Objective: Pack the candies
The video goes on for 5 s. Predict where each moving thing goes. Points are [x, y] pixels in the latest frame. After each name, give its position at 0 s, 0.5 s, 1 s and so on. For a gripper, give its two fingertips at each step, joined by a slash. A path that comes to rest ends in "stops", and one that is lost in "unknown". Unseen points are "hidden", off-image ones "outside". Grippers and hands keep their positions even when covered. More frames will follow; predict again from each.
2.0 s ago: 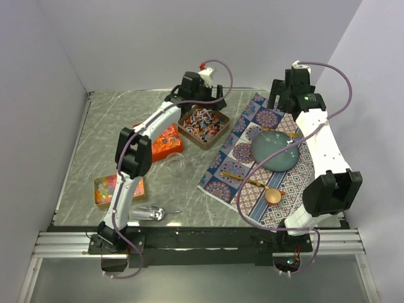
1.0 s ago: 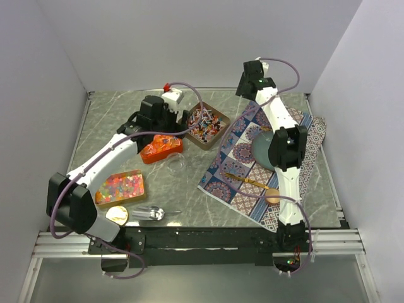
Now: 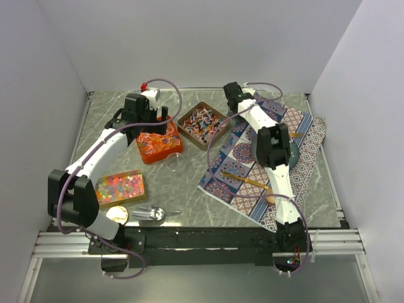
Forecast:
patterned placemat: [266, 160] [266, 160] [266, 160] [258, 155] [256, 155] [255, 155] [255, 155] [257, 154] [261, 153] [272, 150] [276, 149]
teal plate: [275, 151] [275, 151] [275, 151] [267, 144] [264, 143] [263, 143] [263, 143] [264, 143] [265, 142] [272, 139] [275, 138]
gold knife: [245, 180] [245, 180] [245, 180] [242, 177] [242, 178] [242, 178] [242, 178] [243, 178] [248, 178] [260, 177] [267, 176]
gold fork: [282, 133] [282, 133] [282, 133] [270, 125] [266, 124] [265, 124] [265, 124] [265, 124] [266, 123] [268, 120] [269, 119]
small orange cup: [273, 196] [273, 196] [273, 196] [271, 190] [272, 189] [273, 188] [273, 188] [275, 188] [279, 187] [293, 181] [300, 179]
brown tin of lollipops: [203, 126] [203, 126] [203, 126] [196, 126] stops
clear round jar: [175, 163] [175, 163] [175, 163] [175, 163] [175, 163] [175, 164] [170, 166] stops
robot's left gripper: [147, 123]/[167, 126] [146, 124]/[166, 127] [144, 121]/[165, 125] [143, 120]/[163, 123] [152, 124]/[171, 130] [195, 149]/[205, 157] [196, 165]/[209, 171] [200, 172]/[212, 176] [211, 179]/[212, 179] [230, 183]/[232, 185] [218, 160]/[226, 167]
robot's right gripper: [235, 118]/[243, 122] [237, 120]/[242, 122] [239, 121]/[239, 121] [225, 119]/[225, 119] [218, 114]/[228, 111] [283, 89]/[296, 94] [300, 131]/[311, 136] [294, 140]/[304, 145] [300, 141]/[300, 141] [305, 131]/[305, 131] [302, 118]/[314, 124]

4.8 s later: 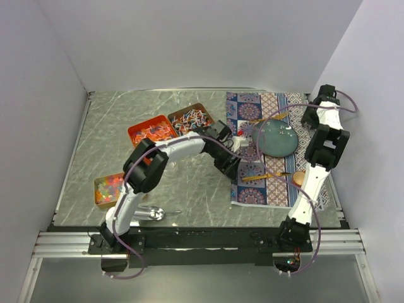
clear round jar: [167, 164] [167, 164] [167, 164] [167, 164] [167, 164] [168, 164] [180, 170] [202, 194] [209, 205] stops
robot's left gripper: [229, 175]/[236, 181] [193, 129]/[206, 137] [135, 126]/[150, 131] [104, 134]/[121, 133] [102, 134]/[119, 131] [102, 139]/[119, 136] [102, 137]/[119, 135] [103, 142]/[120, 139] [100, 147]/[119, 146] [106, 148]/[124, 148] [104, 149]/[121, 152]
robot's right gripper: [303, 125]/[311, 128] [294, 101]/[309, 107] [221, 138]/[229, 128] [181, 162]/[177, 147] [175, 171]/[169, 161] [177, 171]/[175, 169] [184, 175]/[184, 175] [205, 199]/[205, 199] [213, 217]/[211, 214] [207, 174]/[206, 159] [186, 128]/[191, 116]

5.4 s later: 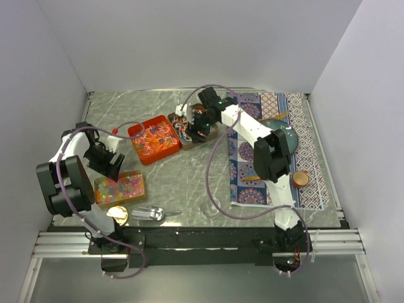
gold tin of colorful candies: [120, 188] [119, 181] [118, 174] stops
metal scoop: [153, 213] [153, 213] [153, 213] [153, 213] [153, 213] [152, 204] [159, 164] [160, 138] [158, 134] [160, 135] [163, 135]
robot's left gripper: [104, 173]/[117, 180] [106, 172]/[117, 178] [109, 160]/[121, 164] [101, 143]/[118, 148] [98, 145]/[117, 148] [94, 133]/[113, 133] [119, 134]/[129, 126] [133, 131]/[141, 124] [146, 136]/[150, 132] [156, 139]/[156, 139] [156, 137]/[156, 136]
robot's right gripper: [192, 143]/[194, 131] [177, 171]/[174, 158] [175, 191]/[171, 177] [165, 205]/[161, 191] [168, 216]/[166, 205] [170, 212]/[170, 212] [172, 145]/[172, 144] [178, 140]/[178, 139] [176, 137]/[176, 136] [184, 141]/[187, 130] [182, 140]/[184, 128]

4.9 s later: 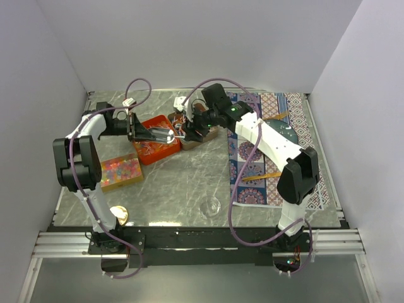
brown tin of lollipops: [193, 126] [193, 126] [193, 126] [193, 126] [193, 126] [193, 126] [196, 125] [200, 123] stops
gold tin of colorful candies: [117, 172] [117, 172] [117, 172] [117, 172] [117, 172] [117, 173] [128, 176] [146, 181] [162, 177] stops
metal scoop: [162, 135] [163, 134] [163, 134] [166, 134] [173, 135] [180, 138] [184, 141] [189, 142] [195, 153] [188, 136] [175, 168]
robot's left gripper: [156, 137]/[156, 137] [157, 136]/[157, 136] [157, 136]/[157, 136] [158, 138]/[158, 137] [122, 135]/[133, 134] [107, 153]/[115, 158] [121, 165]/[121, 165] [143, 170]/[143, 170] [166, 159]/[168, 164] [134, 129]/[139, 131] [122, 160]/[122, 160]
robot's right gripper: [184, 139]/[186, 128] [176, 143]/[177, 132] [179, 141]/[180, 131] [179, 139]/[180, 138] [190, 140]/[190, 139] [193, 141]/[193, 140] [197, 144]/[198, 143] [202, 144]/[202, 143] [213, 155]/[213, 154] [204, 135]/[204, 133] [196, 157]/[196, 156]

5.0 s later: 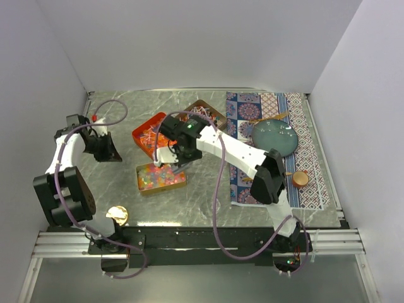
metal scoop: [175, 168] [171, 170] [168, 171] [165, 173] [165, 175] [165, 176] [166, 177] [167, 178] [165, 173] [164, 159] [196, 152]
robot's left gripper: [122, 159]/[122, 159] [123, 167]/[123, 167] [126, 169]/[126, 169] [132, 172]/[132, 172] [142, 178]/[142, 178] [146, 180]/[146, 180] [147, 180]/[147, 180] [147, 177]/[147, 177] [138, 155]/[138, 155] [133, 145]/[133, 145] [130, 144]/[130, 144]
robot's right gripper: [196, 157]/[195, 156] [195, 157]/[195, 156] [193, 157]/[192, 156] [191, 159]/[190, 158] [185, 165]/[184, 164] [182, 170]/[182, 169] [179, 176]/[178, 175] [183, 181]/[182, 179] [181, 181]/[181, 179] [180, 164]/[180, 162] [211, 157]/[211, 155]

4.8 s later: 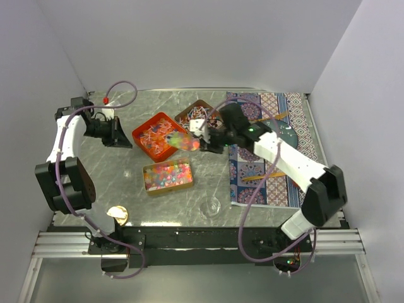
metal scoop: [187, 142] [211, 169] [225, 185] [224, 193] [222, 199] hidden [220, 202] [213, 181] [177, 151] [178, 138] [178, 126]
robot's left gripper: [132, 146]/[132, 146] [129, 147]/[129, 147] [130, 149]/[130, 149] [130, 149]/[130, 149] [131, 150]/[131, 150] [133, 153]/[133, 153] [134, 153]/[134, 153] [138, 149]/[144, 149] [160, 152]/[165, 150] [163, 151]/[166, 148] [129, 107]/[138, 105]
robot's right gripper: [200, 150]/[200, 149] [227, 172]/[227, 170] [246, 178]/[245, 176] [242, 185]/[241, 183] [243, 187]/[242, 185] [246, 184]/[245, 183] [246, 182]/[245, 181] [241, 172]/[240, 170] [203, 149]/[203, 148] [192, 148]/[192, 146] [200, 127]/[201, 125]

